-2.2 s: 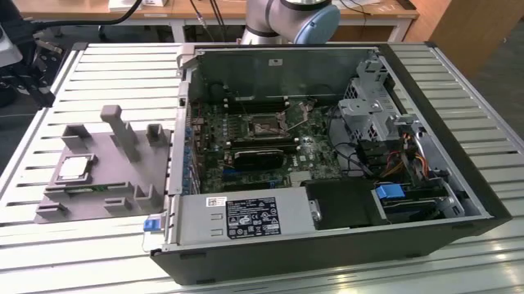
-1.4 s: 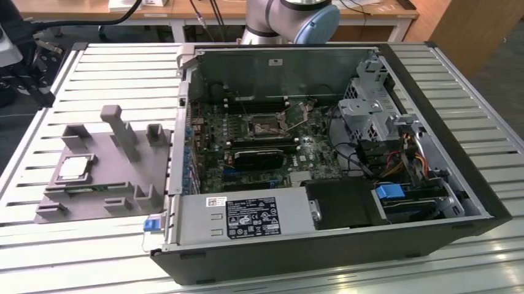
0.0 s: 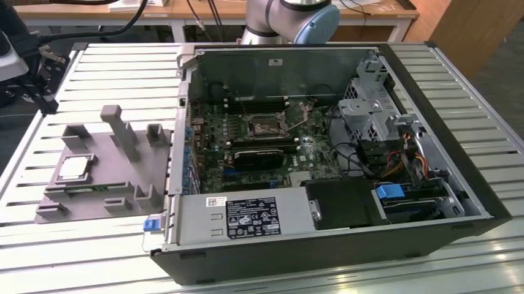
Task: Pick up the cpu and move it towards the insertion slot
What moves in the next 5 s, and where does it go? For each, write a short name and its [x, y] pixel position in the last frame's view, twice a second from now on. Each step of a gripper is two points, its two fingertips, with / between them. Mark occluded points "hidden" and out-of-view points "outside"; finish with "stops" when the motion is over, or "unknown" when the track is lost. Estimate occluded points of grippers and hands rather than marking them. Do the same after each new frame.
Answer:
gripper: [53, 110]/[53, 110] [54, 112]/[54, 112] [56, 115]/[55, 115] [57, 118]/[57, 118] [58, 121]/[58, 121] [60, 124]/[60, 124] [61, 127]/[61, 127] [62, 130]/[62, 130] [64, 134]/[64, 134] [65, 137]/[65, 137] [65, 141]/[65, 141]

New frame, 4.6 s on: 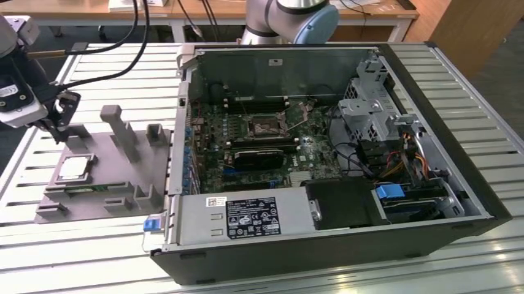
gripper: [65, 138]/[65, 138] [65, 141]/[65, 141] [64, 146]/[63, 146] [64, 151]/[64, 151] [66, 155]/[66, 155] [68, 157]/[68, 157] [69, 159]/[69, 159] [69, 161]/[69, 161] [70, 164]/[70, 164] [72, 166]/[72, 166] [73, 167]/[73, 167]

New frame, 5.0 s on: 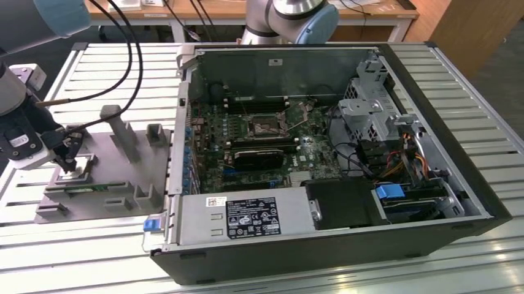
gripper: [73, 167]/[73, 167] [75, 167]/[72, 168] [80, 167]/[67, 168] [85, 166]/[61, 168] [87, 165]/[57, 168] [88, 165]/[58, 168] [89, 165]/[59, 168] [91, 166]/[61, 169] stops

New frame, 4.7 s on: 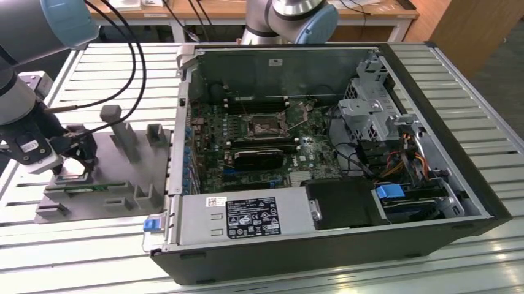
silver square CPU: [74, 167] [74, 167] [74, 167] [73, 167] [72, 166] [70, 163] [67, 161] [64, 158] [62, 155] [59, 153] [56, 149]
gripper: [92, 168]/[63, 171] [91, 168]/[65, 171] [90, 169]/[66, 171] [90, 168]/[66, 171] [88, 167]/[65, 169] [87, 164]/[62, 167] [84, 162]/[60, 164] [82, 159]/[57, 161] [80, 156]/[54, 158] [77, 153]/[51, 155] [74, 150]/[48, 152]

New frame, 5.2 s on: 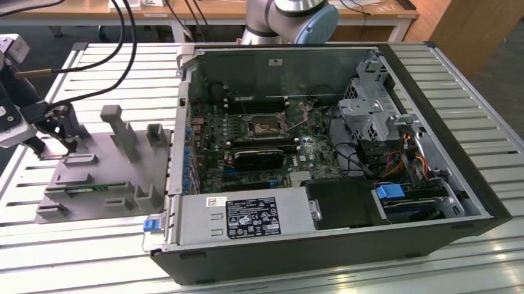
silver square CPU: [55, 148] [53, 145] [49, 142] [47, 140] [44, 137] [42, 133] [38, 129] [34, 125] [29, 120] [24, 114] [19, 108]
gripper: [73, 148]/[47, 151] [71, 146]/[45, 148] [69, 143]/[42, 146] [67, 141]/[40, 144] [64, 138]/[37, 141] [62, 134]/[33, 137] [58, 131]/[30, 133] [55, 127]/[26, 129] [51, 122]/[21, 125] [46, 116]/[15, 119] [41, 110]/[9, 113]

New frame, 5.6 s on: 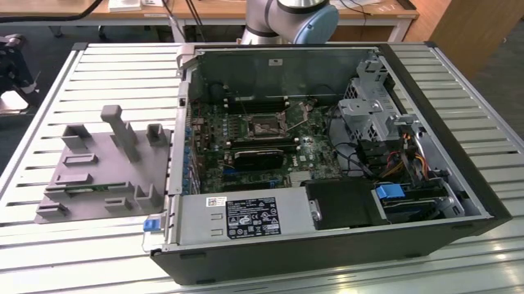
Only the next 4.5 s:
silver square CPU: [12, 101] [10, 96] [7, 90] [4, 85] [1, 79] hidden hidden hidden hidden [7, 59]
gripper: [35, 103]/[2, 105] [30, 97]/outside [26, 91]/outside [21, 85]/outside [15, 79]/outside [9, 71]/outside [2, 63]/outside [1, 61]/outside [9, 61]/outside [23, 61]/outside

